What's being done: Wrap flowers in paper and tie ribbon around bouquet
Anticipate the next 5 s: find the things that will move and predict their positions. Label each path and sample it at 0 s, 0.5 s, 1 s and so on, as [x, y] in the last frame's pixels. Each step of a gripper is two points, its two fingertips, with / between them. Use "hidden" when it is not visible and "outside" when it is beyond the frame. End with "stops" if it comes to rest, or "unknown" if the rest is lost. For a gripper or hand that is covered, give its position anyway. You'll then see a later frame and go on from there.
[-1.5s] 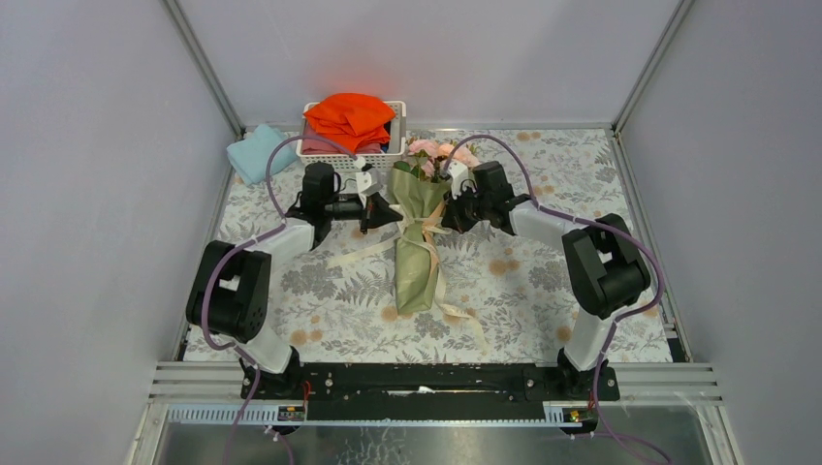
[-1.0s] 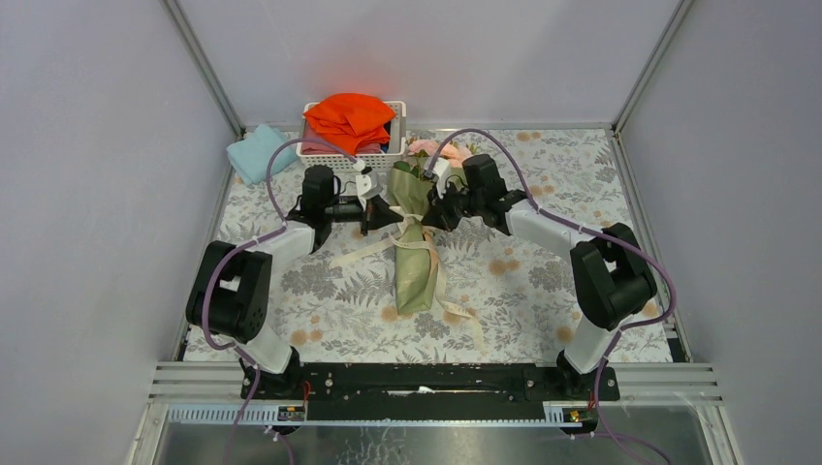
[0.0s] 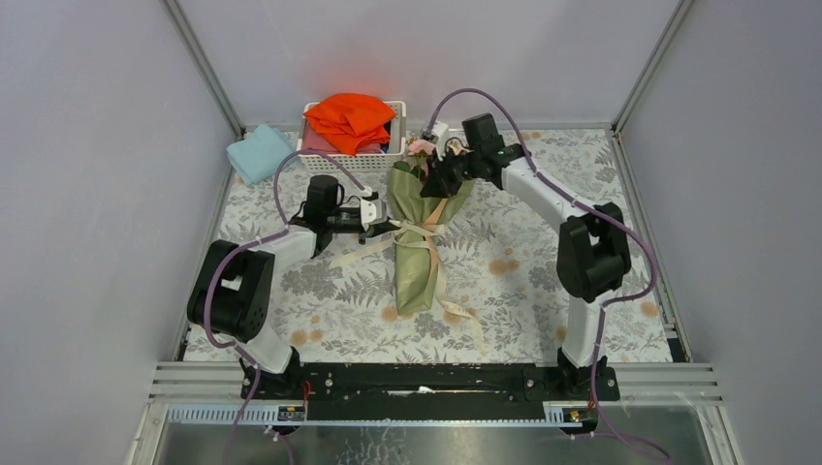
cream ribbon: [421, 254] [422, 258] [422, 261] [423, 263] [423, 263] [423, 264] [423, 260] [425, 249] [426, 242] [427, 239] [428, 235]
robot's right gripper: [420, 195]/[421, 194] [412, 228]/[412, 228] [406, 240]/[406, 238] [408, 257]/[410, 251] [403, 248]/[406, 241] [402, 261]/[407, 252] [408, 250]/[408, 250] [419, 216]/[419, 216] [429, 199]/[429, 199] [446, 219]/[446, 219] [477, 232]/[477, 232]

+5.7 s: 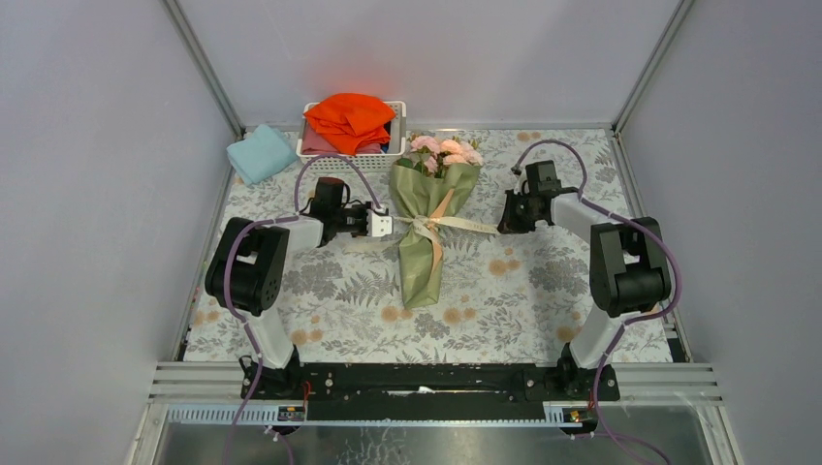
cream ribbon: [430, 231] [432, 231] [432, 231] [430, 231] [432, 231] [436, 231] [438, 231] [438, 233] [433, 235] [419, 240] [414, 245]
robot's left gripper: [384, 218]/[384, 218] [383, 217]/[383, 217] [382, 218]/[382, 218] [364, 206]/[362, 230] [410, 221]/[403, 240] [419, 212]/[414, 226] [426, 214]/[418, 229] [418, 235]/[418, 235] [409, 235]/[409, 235] [378, 272]/[378, 272] [366, 299]/[366, 299]
robot's right gripper: [499, 231]/[499, 231] [506, 234]/[506, 234] [506, 236]/[506, 236] [488, 230]/[488, 230] [484, 233]/[484, 233] [483, 231]/[483, 231] [485, 237]/[485, 237] [485, 238]/[485, 238] [485, 239]/[497, 239] [463, 241]/[484, 229] [452, 255]/[469, 236]

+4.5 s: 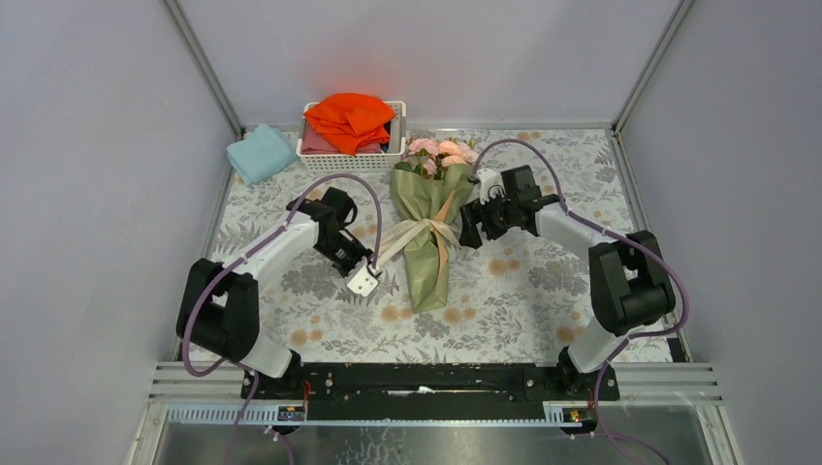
cream ribbon: [419, 240] [414, 245] [410, 254] [410, 254] [411, 254] [411, 253] stops
robot's left gripper: [376, 275]/[376, 275] [366, 299]/[366, 299] [371, 244]/[365, 264] [383, 232]/[383, 248] [383, 237]/[383, 237] [387, 222]/[387, 222] [382, 196]/[382, 196] [389, 192]/[389, 192] [388, 195]/[388, 195] [357, 187]/[368, 221] [290, 232]/[322, 244]
robot's right gripper: [462, 242]/[482, 229] [451, 256]/[468, 236] [456, 247]/[463, 239] [453, 249]/[463, 238] [452, 252]/[464, 241] [452, 245]/[462, 240] [460, 258]/[460, 258] [466, 271]/[466, 271] [467, 273]/[472, 272] [512, 196]/[543, 199] [544, 216]/[575, 233]

